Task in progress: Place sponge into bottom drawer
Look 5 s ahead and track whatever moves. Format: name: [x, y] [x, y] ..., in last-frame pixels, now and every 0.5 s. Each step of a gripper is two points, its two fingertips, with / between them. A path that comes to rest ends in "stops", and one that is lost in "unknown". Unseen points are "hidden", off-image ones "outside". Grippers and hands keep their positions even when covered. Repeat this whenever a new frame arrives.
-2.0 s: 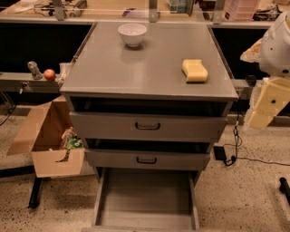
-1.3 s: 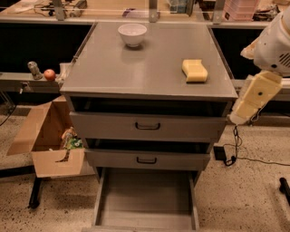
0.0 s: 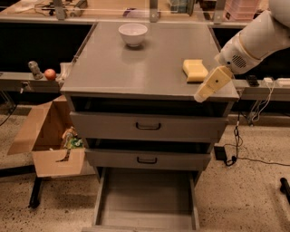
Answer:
yellow sponge: [195, 71] [195, 71] [197, 70] [199, 68] [198, 68] [196, 68] [195, 68] [183, 58] [171, 47] [168, 51] [159, 75]
robot gripper: [197, 100]/[200, 91] [183, 96]/[186, 87] [180, 90]/[185, 81] [182, 84]/[190, 74] [187, 77]/[196, 68] [190, 75]/[196, 68] [191, 74]/[194, 68] [184, 64]/[184, 57] [177, 53]/[174, 45] [175, 57]/[172, 49] [170, 81]/[165, 72]

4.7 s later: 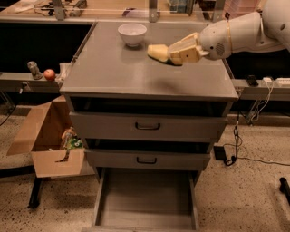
yellow sponge: [164, 55] [156, 85] [154, 94] [159, 120] [161, 146] [160, 164] [158, 170] [140, 198] [129, 213] [125, 207] [122, 201]
robot gripper: [173, 61]/[169, 52] [169, 90]/[163, 82] [169, 100]/[162, 92] [171, 126]/[166, 117] [171, 151]/[166, 142] [169, 169]/[165, 161] [166, 175]/[162, 167] [148, 204]/[144, 197] [135, 218]/[131, 211] [131, 212]/[128, 205] [127, 207]/[124, 199]

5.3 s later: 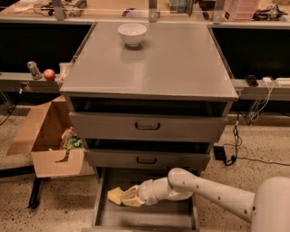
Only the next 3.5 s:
yellow sponge: [119, 197] [119, 196] [117, 193] [116, 191] [116, 193] [117, 197] [120, 201] [120, 203]
robot gripper: [124, 203]/[122, 195] [123, 201]/[121, 194] [121, 198]/[120, 192] [119, 197]/[118, 191] [119, 199]/[118, 193] [119, 202]/[118, 196] [121, 207]/[121, 200] [118, 208]/[120, 200]

